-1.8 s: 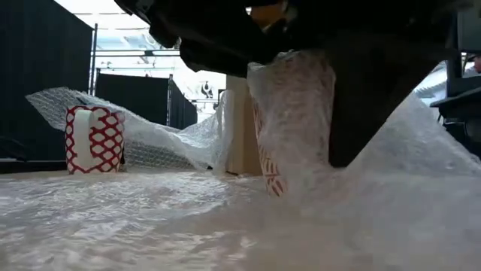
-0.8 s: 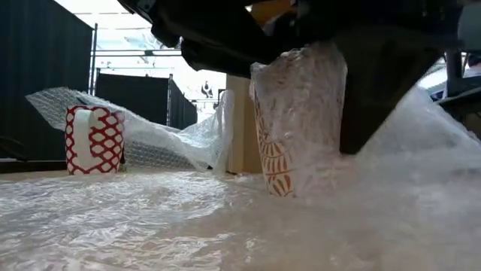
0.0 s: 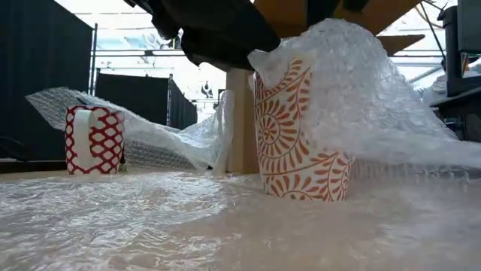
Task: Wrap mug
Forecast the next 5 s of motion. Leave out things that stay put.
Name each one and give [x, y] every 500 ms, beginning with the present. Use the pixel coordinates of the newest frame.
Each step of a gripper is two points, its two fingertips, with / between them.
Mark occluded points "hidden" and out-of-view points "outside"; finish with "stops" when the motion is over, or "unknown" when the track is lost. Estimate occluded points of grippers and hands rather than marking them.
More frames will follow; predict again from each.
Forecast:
orange patterned mug: [304, 126] [304, 125] [308, 124] [316, 124] [323, 124] [326, 124] [326, 124] [325, 123] [323, 124] stops
bubble wrap sheet: [278, 181] [275, 182] [274, 182] [274, 182] [274, 181] [283, 174] [289, 169] [289, 170] [288, 173] [286, 175] [282, 177]
left gripper: [282, 72]/[284, 54] [282, 72]/[284, 56] [284, 71]/[286, 57] [288, 70]/[289, 56] [292, 68]/[292, 55] [295, 75]/[295, 62] [296, 76]/[297, 64] [293, 56]/[295, 41] [292, 56]/[295, 35] [297, 92]/[297, 73] [297, 92]/[297, 77]
right gripper: [357, 11]/[316, 34] [350, 111]/[313, 90] [352, 140]/[316, 103] [359, 124]/[322, 87] [367, 107]/[328, 71] [373, 47]/[337, 41] [372, 23]/[340, 32] [364, 33]/[334, 36] [346, 20]/[316, 30] [354, 13]/[317, 29] [399, 43]/[348, 45]

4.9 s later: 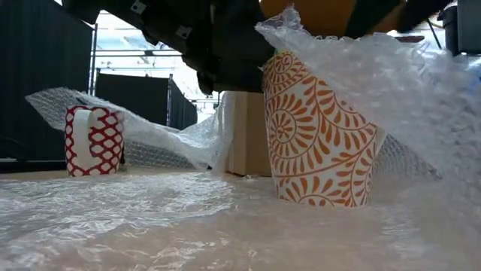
orange patterned mug: [321, 124] [321, 124] [322, 123] [328, 122] [332, 121] [329, 124] [330, 124] [333, 124] stops
bubble wrap sheet: [286, 175] [267, 182] [252, 187] [254, 179] [256, 173] [259, 173] [259, 173] [256, 174] [260, 171] stops
right gripper: [402, 32]/[349, 39] [387, 87]/[341, 70] [372, 124]/[333, 89] [359, 84]/[323, 65] [348, 50]/[316, 44] [346, 44]/[322, 41] [361, 56]/[334, 53] [360, 55]/[334, 52] [358, 47]/[334, 46] [357, 40]/[334, 40] [362, 29]/[336, 29]

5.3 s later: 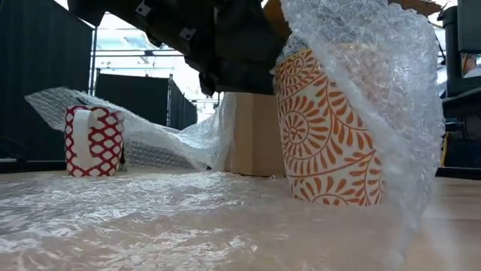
orange patterned mug: [336, 124] [336, 124] [330, 124] [326, 125] stops
bubble wrap sheet: [263, 169] [259, 173] [254, 177] [252, 179] [252, 179] [252, 179] [252, 179] [247, 177] [256, 140] [286, 112] [305, 109]
left gripper: [304, 93]/[304, 79] [305, 93]/[305, 79] [303, 92]/[303, 77] [283, 86]/[284, 67] [252, 76]/[253, 51] [220, 66]/[223, 35] [89, 114]/[110, 86] [31, 166]/[59, 148] [86, 101]/[103, 91] [201, 43]/[210, 35] [267, 53]/[274, 44]
right gripper: [368, 15]/[338, 15] [398, 69]/[353, 53] [397, 129]/[353, 101] [396, 152]/[352, 121] [396, 152]/[351, 123] [395, 151]/[350, 124] [393, 152]/[348, 124] [391, 152]/[346, 124] [393, 151]/[347, 124] [399, 147]/[349, 122] [394, 107]/[338, 80]

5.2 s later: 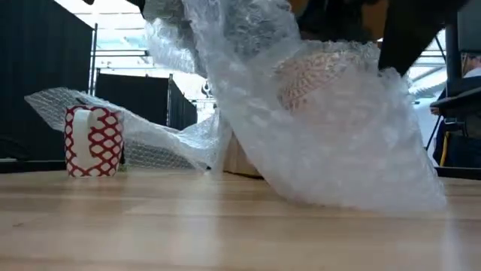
orange patterned mug: [325, 126] [326, 126] [327, 126] [328, 126] [331, 126] [333, 126] [334, 126] [331, 126] [335, 126] [338, 126] [339, 126]
bubble wrap sheet: [308, 109] [309, 109] [311, 109] [310, 109] [299, 107] [312, 109] [322, 109] [343, 122] [348, 122] [371, 120] [376, 120]
left gripper: [274, 60]/[282, 51] [280, 62]/[287, 53] [285, 65]/[293, 55] [284, 68]/[292, 58] [257, 74]/[267, 66] [276, 66]/[284, 57] [267, 37]/[283, 20] [291, 89]/[298, 64] [301, 81]/[303, 64] [307, 78]/[307, 64] [309, 78]/[309, 64]
right gripper: [389, 81]/[331, 53] [386, 60]/[336, 48] [382, 39]/[341, 43] [381, 31]/[347, 41] [386, 74]/[355, 48] [390, 95]/[360, 61] [391, 89]/[361, 58] [366, 96]/[354, 46] [387, 16]/[322, 30] [397, 84]/[361, 38] [424, 99]/[396, 48]

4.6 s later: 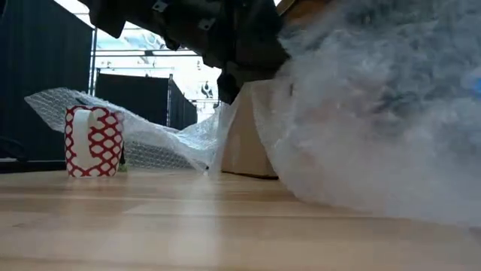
orange patterned mug: [338, 126] [339, 126] [345, 126] [353, 126] [355, 126] [355, 127] [355, 128] [355, 128] [356, 128] [358, 129] [365, 131]
bubble wrap sheet: [376, 119] [376, 120] [380, 119] [387, 117] [387, 117] [390, 118] [393, 120] [395, 120] [387, 116] [376, 111] [371, 125]
left gripper: [308, 78]/[308, 64] [309, 78]/[309, 64] [275, 72]/[310, 51] [218, 64]/[312, 30] [259, 102]/[244, 87] [286, 89]/[277, 74] [312, 76]/[309, 62] [328, 69]/[328, 55] [328, 71]/[328, 58] [329, 72]/[329, 60] [333, 73]/[334, 62]
right gripper: [398, 105]/[372, 41] [431, 97]/[402, 49] [445, 91]/[411, 47] [447, 87]/[406, 38] [451, 90]/[410, 38] [455, 79]/[420, 36] [460, 67]/[430, 35] [465, 62]/[436, 29] [446, 47]/[406, 30] [405, 41]/[361, 46] [416, 125]/[381, 93]

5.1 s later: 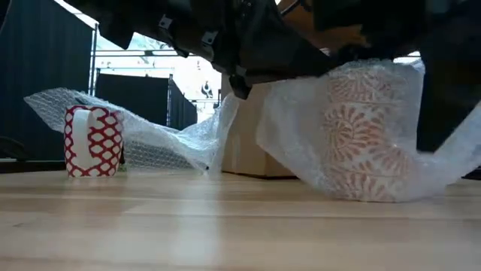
orange patterned mug: [369, 132] [369, 133] [368, 133] [384, 133] [399, 133] stops
bubble wrap sheet: [368, 132] [359, 126] [361, 126] [366, 124] [372, 122] [375, 121] [377, 121] [377, 122] [377, 124] [375, 122] [374, 120]
left gripper: [334, 73]/[336, 63] [218, 44]/[252, 4] [263, 145]/[245, 64] [291, 110]/[286, 60] [319, 75]/[327, 56] [322, 74]/[328, 57] [324, 73]/[330, 57] [326, 71]/[332, 54] [328, 69]/[334, 52] [271, 83]/[269, 59] [213, 98]/[203, 68]
right gripper: [426, 153]/[391, 113] [427, 166]/[391, 124] [427, 166]/[391, 124] [448, 152]/[408, 109] [470, 137]/[425, 94] [420, 89]/[385, 56] [384, 56]/[358, 30] [409, 80]/[381, 45] [434, 103]/[404, 61] [442, 115]/[413, 68] [440, 117]/[413, 68]

